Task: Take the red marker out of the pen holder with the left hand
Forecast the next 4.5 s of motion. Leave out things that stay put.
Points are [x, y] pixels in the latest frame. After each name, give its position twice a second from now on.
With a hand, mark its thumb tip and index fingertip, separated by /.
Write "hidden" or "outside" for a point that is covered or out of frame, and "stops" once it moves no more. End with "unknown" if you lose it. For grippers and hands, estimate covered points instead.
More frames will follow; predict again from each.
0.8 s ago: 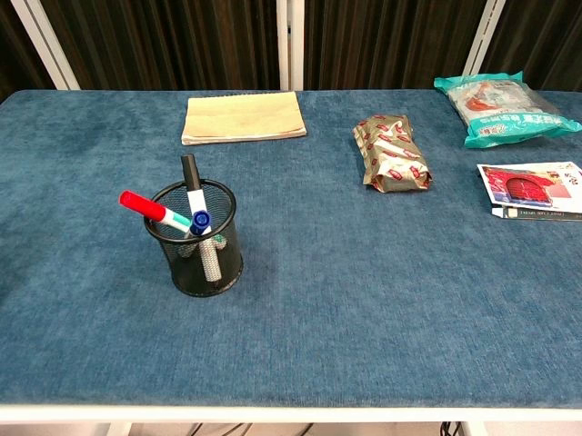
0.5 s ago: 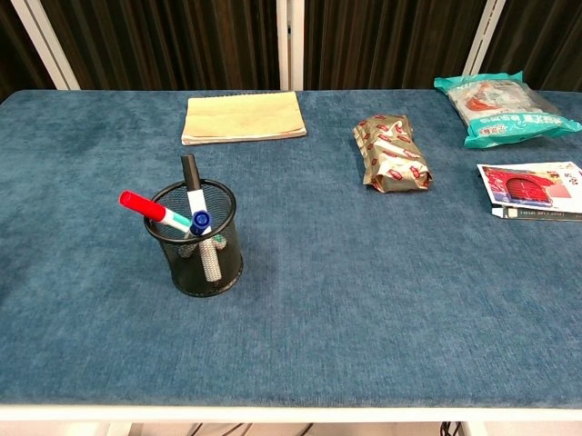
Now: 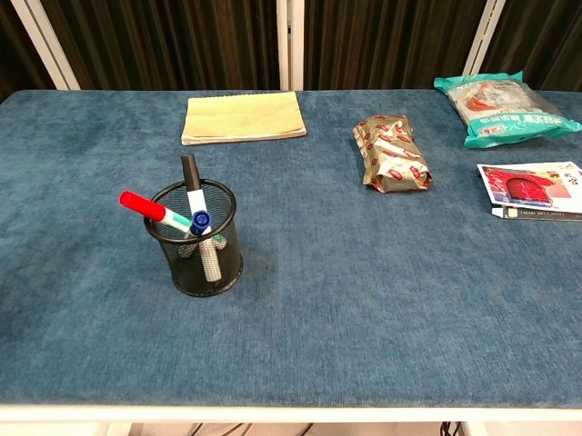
red marker: [174, 220] [174, 220] [174, 220] [174, 220] [174, 220] [174, 220] [176, 221] [166, 195] [69, 85] [105, 183]
left robot hand: outside [43, 255]/[105, 149] [111, 239]/[147, 178] [125, 214]/[145, 184] [126, 216]/[139, 193] [131, 211]/[140, 191] [135, 211]/[139, 193] [120, 181]/[125, 162] [0, 66]/[0, 39] [66, 168]/[66, 154]

